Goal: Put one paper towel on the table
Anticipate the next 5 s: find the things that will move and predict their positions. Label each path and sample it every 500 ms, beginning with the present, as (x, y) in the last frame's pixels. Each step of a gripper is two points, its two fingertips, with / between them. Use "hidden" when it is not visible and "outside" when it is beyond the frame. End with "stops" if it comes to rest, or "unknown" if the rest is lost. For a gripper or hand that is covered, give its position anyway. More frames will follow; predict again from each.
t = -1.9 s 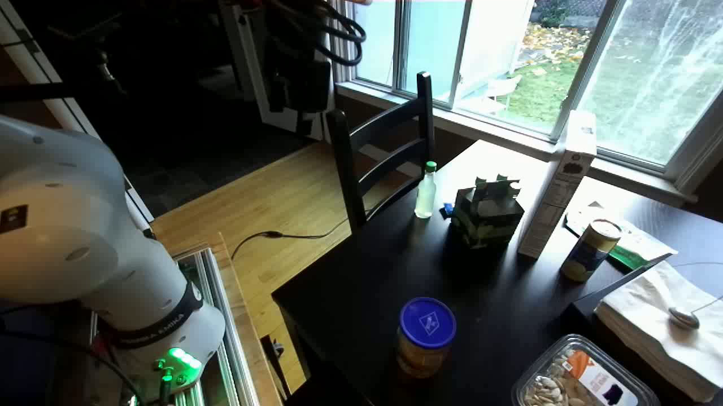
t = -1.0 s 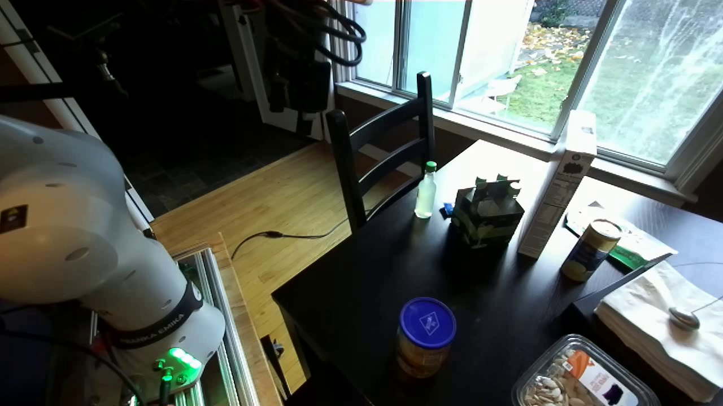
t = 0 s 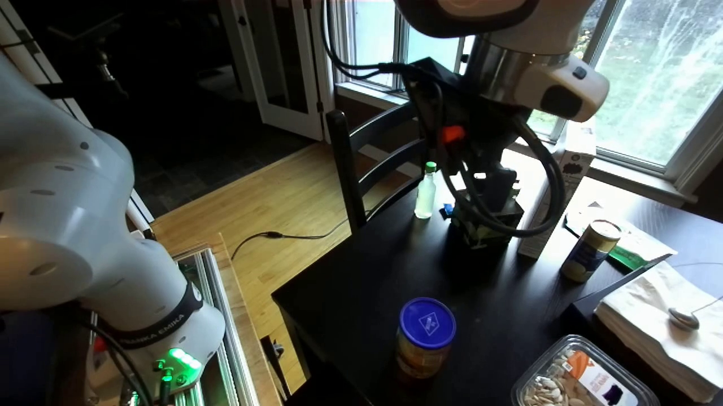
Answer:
gripper: (470, 219)/(451, 178) (535, 232)/(518, 193) (590, 273)/(571, 232) (588, 275)/(574, 234) (598, 284)/(584, 243) (618, 304)/(609, 271) (626, 312)/(617, 283) (623, 317)/(617, 289) (624, 315)/(619, 293) stops

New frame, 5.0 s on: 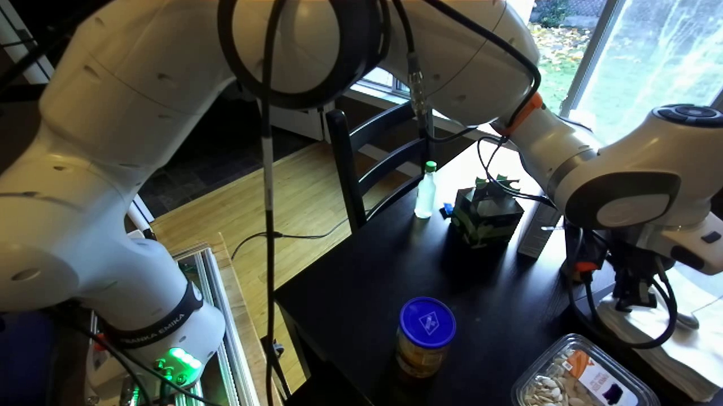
white paper towel: (671, 327) (671, 326) (671, 326) (671, 326) (673, 324) (674, 323) (673, 320) (669, 317) (659, 312) (646, 307) (637, 303)
gray napkin holder weight: (683, 318) (683, 318) (683, 318) (683, 318) (683, 318) (683, 318) (681, 318) (674, 317) (676, 323) (680, 331) (679, 336)
gripper: (623, 310)/(620, 298) (623, 308)/(621, 298) (625, 306)/(623, 297) (626, 305)/(624, 298) (629, 303)/(627, 297) (634, 297)/(633, 294) (630, 292)/(630, 292) (620, 286)/(620, 285) (618, 277)/(618, 277) (605, 270)/(604, 269) (593, 260)/(593, 259)

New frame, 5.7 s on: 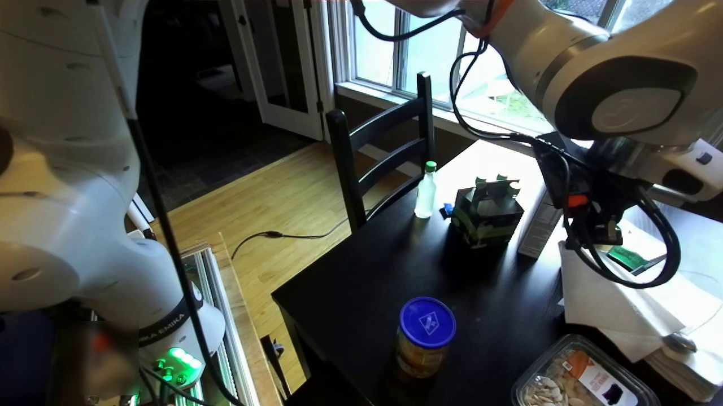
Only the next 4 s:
white paper towel: (625, 298) (608, 301) (553, 296) (508, 286) (494, 280) (479, 270) (468, 267) (470, 274) (471, 281)
gripper: (572, 249)/(571, 248) (546, 236)/(546, 236) (527, 229)/(526, 229) (513, 226)/(513, 226) (510, 225)/(509, 225) (474, 207)/(473, 207) (460, 208)/(447, 201) (505, 209)/(463, 192) (509, 201)/(459, 184)

